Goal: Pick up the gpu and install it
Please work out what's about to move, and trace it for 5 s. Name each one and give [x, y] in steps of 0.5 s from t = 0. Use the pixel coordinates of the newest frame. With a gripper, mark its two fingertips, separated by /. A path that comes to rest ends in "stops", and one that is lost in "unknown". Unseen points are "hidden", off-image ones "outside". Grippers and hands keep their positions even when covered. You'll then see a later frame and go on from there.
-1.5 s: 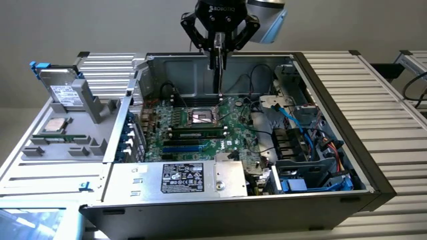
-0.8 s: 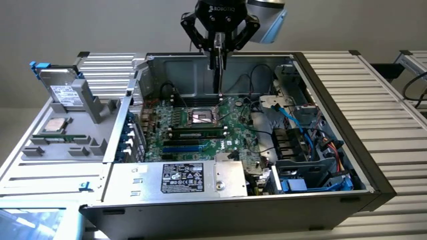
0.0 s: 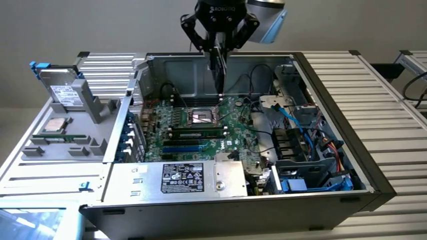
gripper: [222, 65]/[212, 66] [221, 65]/[212, 66] [221, 65]/[212, 67] [220, 65]/[212, 67] [220, 66]/[212, 68] [219, 66]/[212, 69] [219, 67]/[212, 71] [218, 68]/[212, 72] [218, 70]/[212, 74] stops

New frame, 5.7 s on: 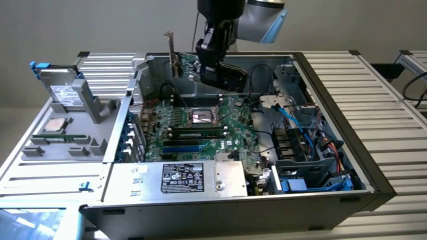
graphics card with black cooler: [209, 72] [208, 74] [208, 75] [207, 77] [206, 78] [205, 80] [202, 82] [199, 84] [196, 87] [193, 89] [190, 92]
gripper: [216, 73]/[213, 78] [215, 74]/[213, 79] [215, 75]/[213, 81] [215, 76]/[214, 82] [215, 79]/[214, 84] [215, 81]/[215, 86] [210, 82]/[210, 87] [208, 83]/[208, 88] [203, 85]/[203, 90] [199, 88]/[199, 93] [198, 91]/[198, 96]

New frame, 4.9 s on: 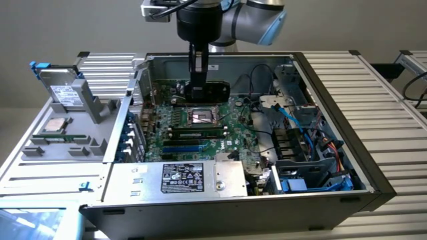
graphics card with black cooler: [191, 91] [189, 94] [187, 97] [186, 101] [186, 106] [186, 110] [186, 114] [185, 117] [183, 121] [181, 125] [179, 129]
gripper: [198, 90]/[198, 96] [197, 94]/[197, 99] [195, 97]/[194, 102] [194, 99]/[194, 104] [194, 103]/[194, 109] [195, 108]/[195, 115] [195, 113]/[195, 119] [193, 116]/[193, 122] [193, 119]/[193, 125] [191, 123]/[191, 129] [189, 127]/[189, 133]

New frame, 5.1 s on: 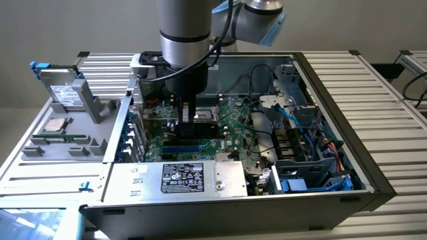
graphics card with black cooler: [179, 129] [178, 133] [178, 135] [178, 137] [177, 138] [176, 138] stops
gripper: [189, 128]/[189, 134] [188, 132]/[188, 138] [189, 135]/[188, 142] [188, 137]/[187, 143] [187, 137]/[187, 143] [186, 138]/[186, 144] stops

